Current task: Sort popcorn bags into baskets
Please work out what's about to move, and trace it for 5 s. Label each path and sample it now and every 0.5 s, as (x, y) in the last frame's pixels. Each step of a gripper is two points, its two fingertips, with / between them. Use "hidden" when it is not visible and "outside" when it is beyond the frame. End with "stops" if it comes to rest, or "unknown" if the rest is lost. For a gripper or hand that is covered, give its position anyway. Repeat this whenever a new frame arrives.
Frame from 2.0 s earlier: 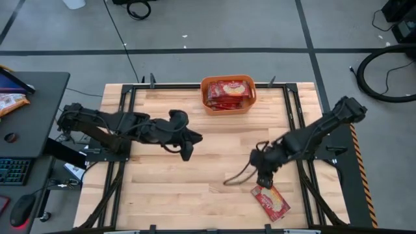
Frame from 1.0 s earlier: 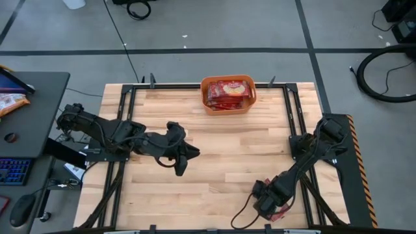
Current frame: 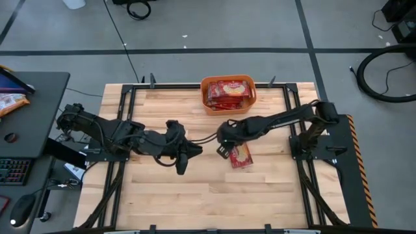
robot's right gripper: (224, 145)/(228, 141) (226, 147)/(229, 141) (240, 158)/(244, 153) (243, 160)/(247, 155) (235, 173)/(236, 166) (244, 172)/(242, 165) (250, 170)/(249, 159) (250, 168)/(249, 157) (248, 167)/(246, 157) (247, 166)/(246, 159) (245, 167)/(245, 167)

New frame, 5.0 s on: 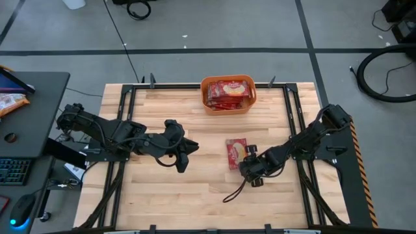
red popcorn bag: (238, 154) (232, 151) (230, 114) (239, 92) (245, 82) (242, 82) (235, 86) stops
robot's right gripper: (245, 167)/(245, 167) (239, 155)/(239, 155) (238, 117)/(238, 117) (243, 92)/(243, 92) (251, 79)/(251, 79) (248, 78)/(248, 78) (230, 86)/(230, 86) (222, 93)/(223, 93) (221, 91)/(224, 90) (222, 89)/(224, 87) (228, 81)/(230, 79)

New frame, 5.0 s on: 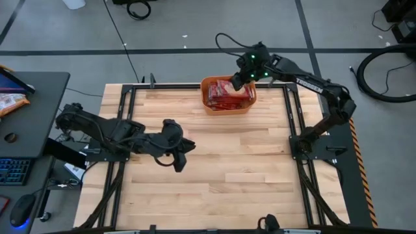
robot's left gripper: (196, 144)/(197, 147) (174, 132)/(175, 133) (167, 126)/(167, 127) (152, 114)/(152, 114) (152, 119)/(152, 119) (160, 130)/(160, 130) (160, 130)/(160, 130) (161, 130)/(161, 130) (160, 128)/(160, 128) (160, 142)/(161, 144) (161, 142)/(161, 144)
robot's right gripper: (228, 81)/(230, 79) (236, 83)/(238, 80) (247, 91)/(248, 87) (252, 112)/(253, 108) (257, 123)/(258, 120) (262, 133)/(262, 132) (261, 138)/(261, 138) (258, 144)/(258, 143) (258, 145)/(258, 144) (259, 148)/(258, 147) (259, 148)/(258, 147)

